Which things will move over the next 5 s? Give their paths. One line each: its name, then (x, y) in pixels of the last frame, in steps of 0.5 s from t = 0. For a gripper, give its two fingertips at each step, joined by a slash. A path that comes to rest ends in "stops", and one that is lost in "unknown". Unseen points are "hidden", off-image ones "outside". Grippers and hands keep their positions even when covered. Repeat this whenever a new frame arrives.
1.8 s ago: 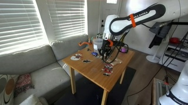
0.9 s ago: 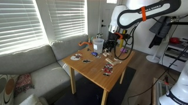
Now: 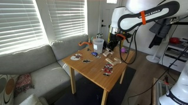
wooden block: (112, 52) (112, 52) (112, 52) (112, 52) (112, 53) (110, 54) (110, 55) (110, 56) stops
gripper: (112, 51)/(110, 52) (113, 51)/(112, 53) (113, 51)/(112, 53) (112, 51)/(112, 52) (111, 51)/(111, 53) (110, 53)/(110, 55) (110, 55)/(111, 57) (110, 55)/(111, 57) stops

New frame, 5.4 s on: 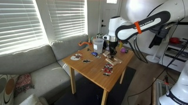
gripper: (111, 56)/(112, 57) (112, 55)/(114, 58) (113, 52)/(115, 57) (117, 51)/(117, 56) (118, 51)/(117, 56) (124, 48)/(122, 53) (128, 46)/(125, 50) (127, 46)/(124, 50) (125, 47)/(122, 51) (123, 50)/(122, 52) (121, 49)/(120, 51)

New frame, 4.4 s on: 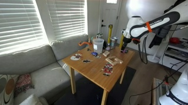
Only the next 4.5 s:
purple ball: (123, 50) (121, 49) (119, 50) (116, 54) (114, 56) (114, 57) (113, 57) stops
gripper: (124, 49)/(122, 52) (122, 50)/(121, 52) (117, 49)/(117, 52) (112, 54)/(113, 57) (114, 56)/(115, 58) (113, 56)/(114, 58) (113, 57)/(115, 59) (112, 52)/(115, 57) (115, 49)/(117, 53) (118, 46)/(119, 48)

